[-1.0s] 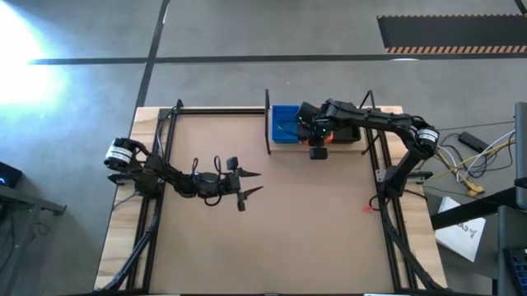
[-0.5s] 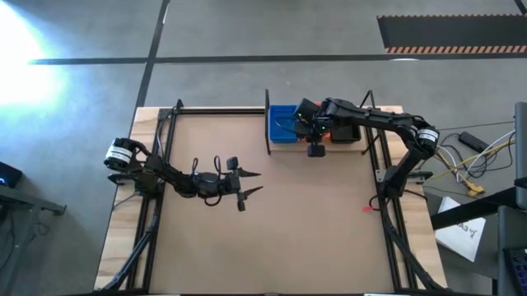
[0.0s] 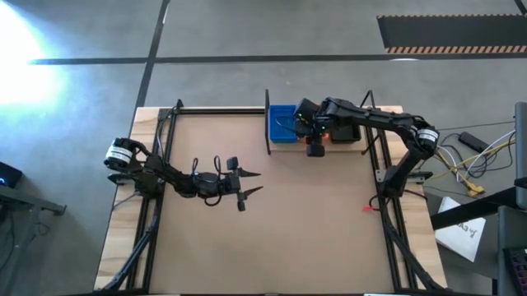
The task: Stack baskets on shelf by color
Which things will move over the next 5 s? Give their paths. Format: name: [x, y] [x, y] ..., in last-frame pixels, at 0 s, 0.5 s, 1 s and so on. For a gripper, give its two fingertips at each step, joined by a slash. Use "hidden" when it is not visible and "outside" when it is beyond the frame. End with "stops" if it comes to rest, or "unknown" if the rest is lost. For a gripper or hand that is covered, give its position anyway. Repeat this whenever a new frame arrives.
robot's left gripper: [261, 175]/[264, 186] [261, 175]/[263, 186] [261, 175]/[263, 186] [261, 175]/[263, 186] [261, 175]/[263, 186] [260, 175]/[263, 185] [250, 157]/[251, 159] [240, 143]/[240, 143] [231, 136]/[231, 136] [212, 146]/[212, 146] [205, 157]/[205, 157]
robot's right gripper: [307, 139]/[307, 133] [332, 121]/[333, 118] [337, 122]/[337, 122] [330, 112]/[330, 112] [333, 123]/[334, 123] [333, 119]/[333, 119] [325, 167]/[325, 166] [335, 184]/[335, 184] [333, 178]/[333, 178] [332, 172]/[332, 172] [332, 171]/[332, 171]

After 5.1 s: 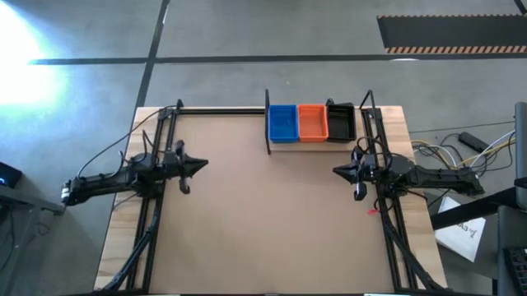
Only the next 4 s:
robot's left gripper: [207, 162]/[207, 162] [207, 173]/[207, 173] stops

